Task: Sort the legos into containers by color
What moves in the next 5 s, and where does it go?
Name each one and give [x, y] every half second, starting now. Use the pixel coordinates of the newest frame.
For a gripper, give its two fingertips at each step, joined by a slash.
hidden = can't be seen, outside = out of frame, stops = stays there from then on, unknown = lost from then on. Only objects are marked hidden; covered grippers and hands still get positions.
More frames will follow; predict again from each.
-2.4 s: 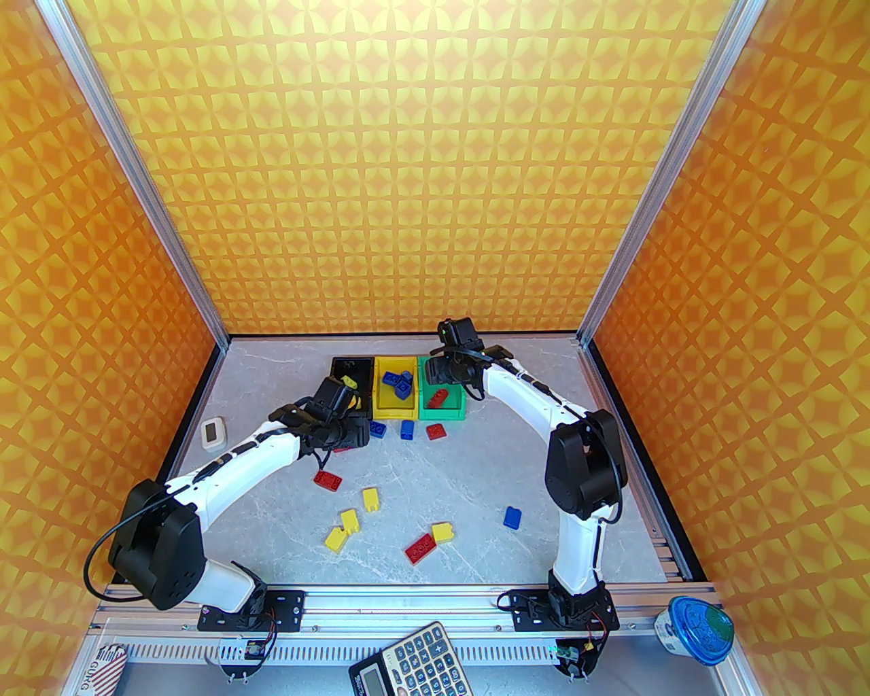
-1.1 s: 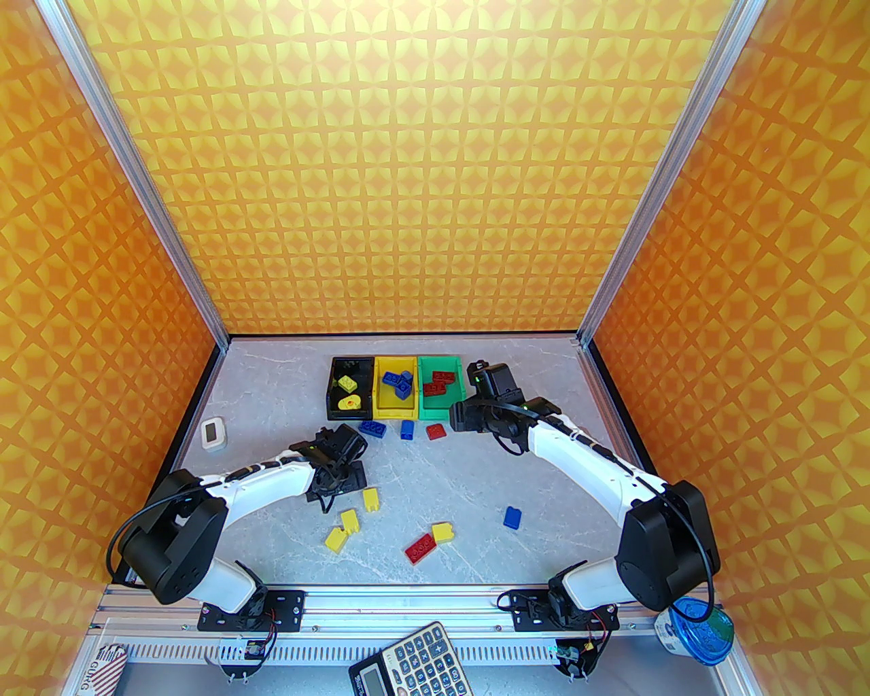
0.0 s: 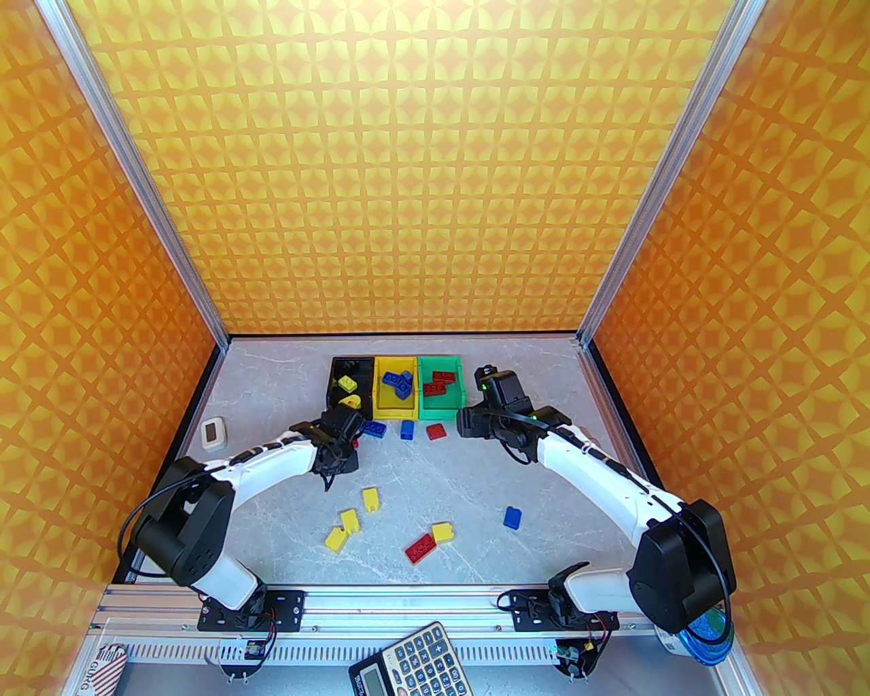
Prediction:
red lego brick: hidden hidden hidden hidden [449, 389] [436, 397] stops
left gripper: [332, 466]/[348, 464] [341, 409]/[357, 409] [353, 378]/[369, 380] [379, 367]/[399, 370] [405, 368]/[435, 372] [384, 375]/[417, 379] [345, 410]/[379, 413] [338, 416]/[372, 419] [337, 416]/[371, 419] [337, 416]/[371, 419] [329, 419]/[363, 419]
right gripper: [464, 428]/[498, 428] [470, 431]/[504, 432] [479, 436]/[513, 437] [482, 439]/[516, 440] [482, 442]/[516, 444] [471, 454]/[506, 454] [442, 500]/[477, 496] [434, 525]/[466, 520] [435, 532]/[456, 527] [435, 527]/[454, 523] [409, 465]/[428, 461]

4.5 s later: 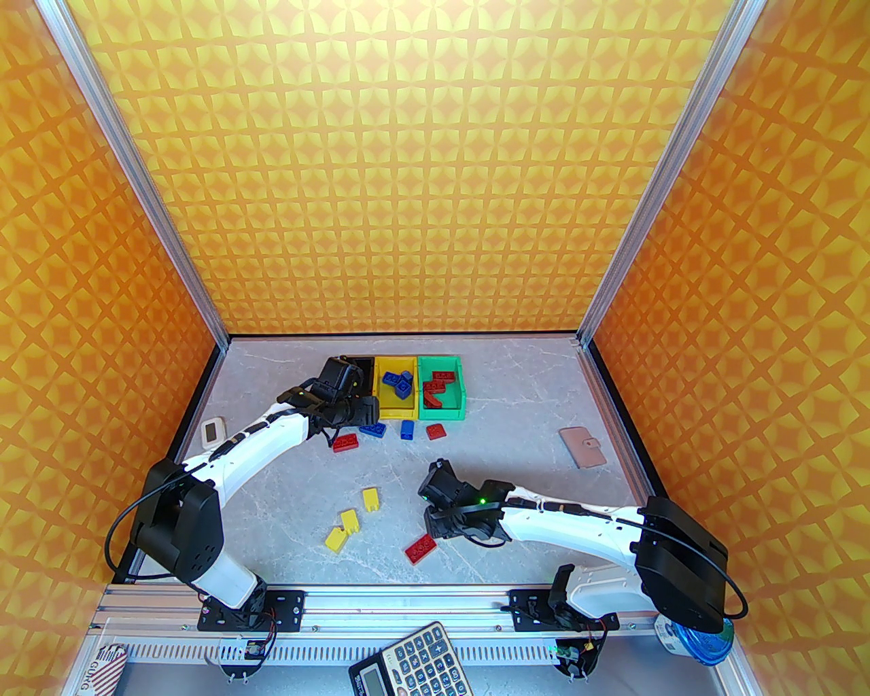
left gripper: [337, 416]/[371, 419] [329, 419]/[363, 419] [304, 434]/[340, 431] [295, 442]/[330, 438] [298, 445]/[334, 442] [321, 461]/[356, 462] [370, 502]/[404, 517] [394, 523]/[427, 542] [402, 537]/[434, 556] [410, 542]/[430, 555] [413, 542]/[428, 553]
right gripper: [435, 527]/[454, 523] [409, 465]/[428, 461] [357, 390]/[375, 386] [355, 374]/[377, 370] [374, 382]/[405, 378] [408, 394]/[441, 391] [443, 402]/[478, 402] [462, 402]/[498, 405] [465, 404]/[500, 406] stops

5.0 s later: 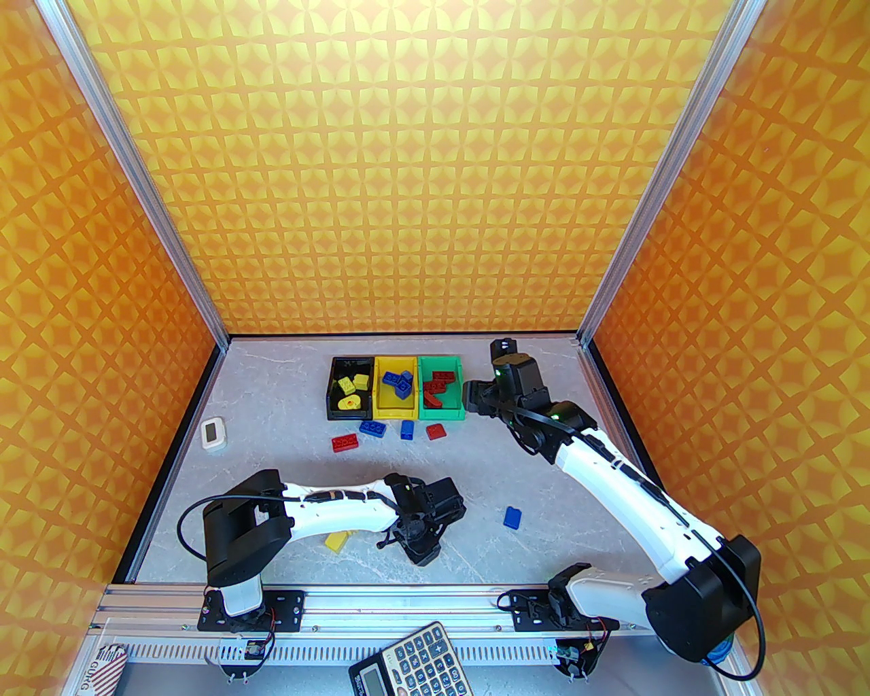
left gripper: [413, 542]/[428, 553] [413, 476]/[428, 485] [421, 404]/[436, 411] [426, 383]/[453, 392] [408, 381]/[440, 390] [379, 392]/[412, 399] [347, 405]/[382, 409] [328, 415]/[364, 417] [324, 418]/[360, 419] stops
right gripper: [469, 405]/[504, 408] [480, 408]/[515, 412] [485, 417]/[521, 423] [485, 424]/[521, 428] [481, 436]/[515, 438] [451, 437]/[484, 437] [414, 434]/[447, 433] [397, 432]/[428, 431] [397, 432]/[420, 431] [401, 432]/[416, 431] [405, 431]/[420, 430]

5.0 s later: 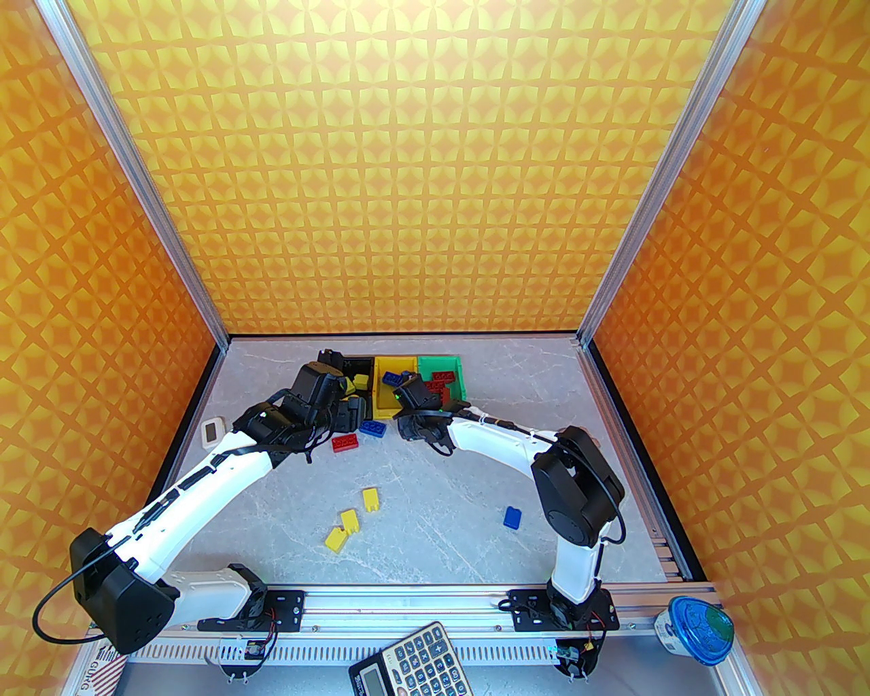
yellow lego brick: [336, 540] [336, 540] [336, 540] hidden hidden hidden hidden hidden hidden [347, 374] [352, 375]
yellow lego brick: [349, 521] [349, 521] [349, 521] hidden hidden hidden hidden [364, 503] stops
left gripper: [321, 420]/[356, 421] [314, 427]/[349, 427] [302, 453]/[339, 453] [311, 509]/[347, 513] [316, 533]/[352, 539] [321, 528]/[351, 534] [327, 516]/[348, 521] [330, 486]/[348, 490] [329, 426]/[353, 430] [328, 367]/[357, 370] [324, 380]/[355, 381]
right gripper: [405, 431]/[420, 430] [386, 402]/[401, 401] [386, 398]/[415, 396] [401, 407]/[432, 404] [409, 413]/[442, 410] [414, 415]/[447, 413] [418, 416]/[452, 414] [427, 418]/[461, 417] [442, 422]/[477, 422] [457, 427]/[492, 427] [470, 457]/[505, 460]

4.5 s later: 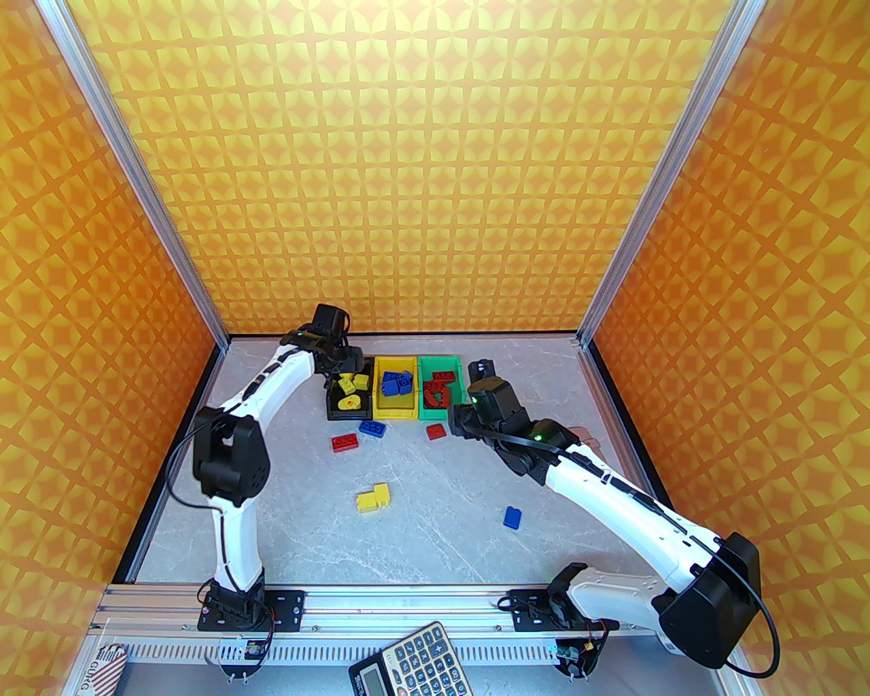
blue lego brick: [513, 518] hidden hidden hidden hidden hidden hidden [389, 394] stops
left gripper: [328, 367]/[357, 370] [324, 380]/[355, 381] [321, 392]/[353, 392] [318, 403]/[350, 402] [317, 406]/[349, 404] [316, 408]/[348, 407] [314, 417]/[347, 416] [313, 434]/[348, 431] [319, 456]/[355, 454] [329, 481]/[366, 481] [340, 507]/[377, 508]
right gripper: [457, 427]/[492, 427] [470, 457]/[505, 460] [484, 487]/[518, 494] [494, 511]/[527, 520] [493, 508]/[519, 516] [491, 505]/[510, 511] [461, 463]/[480, 467] [409, 405]/[436, 405] [395, 388]/[426, 387] [406, 399]/[439, 398] [417, 409]/[451, 409]

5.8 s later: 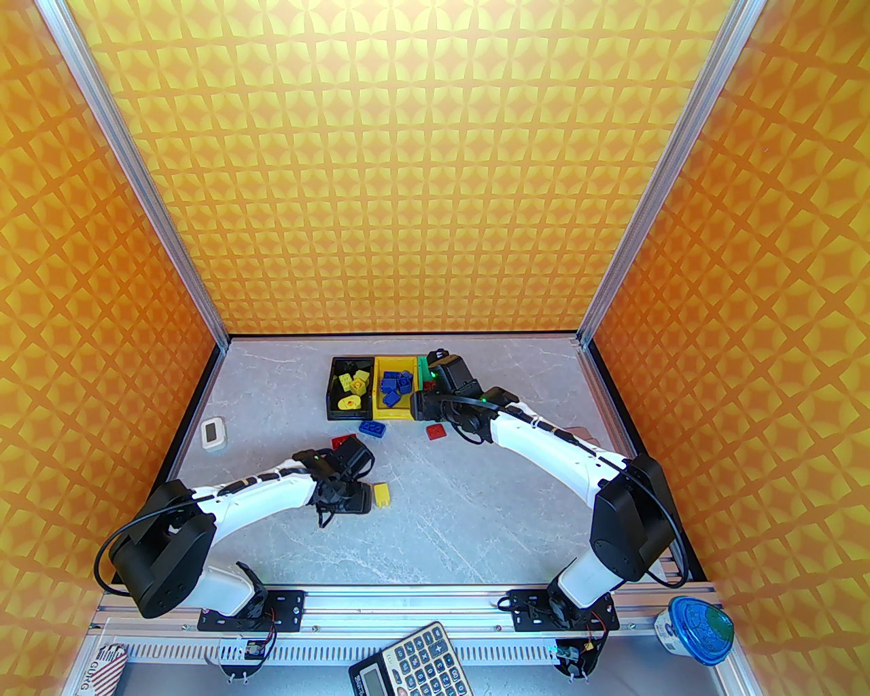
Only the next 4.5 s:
left gripper: [337, 500]/[360, 502] [341, 494]/[370, 497] [353, 489]/[373, 492] [356, 478]/[373, 481] [345, 418]/[362, 419] [334, 373]/[353, 375] [327, 372]/[353, 373] [318, 377]/[351, 377] [319, 403]/[352, 402] [319, 424]/[353, 423]
right gripper: [419, 412]/[453, 412] [419, 413]/[453, 413] [420, 413]/[454, 413] [423, 415]/[457, 415] [432, 423]/[466, 423] [438, 430]/[472, 429] [439, 433]/[473, 433] [439, 438]/[473, 436] [429, 442]/[462, 437] [421, 445]/[454, 438]

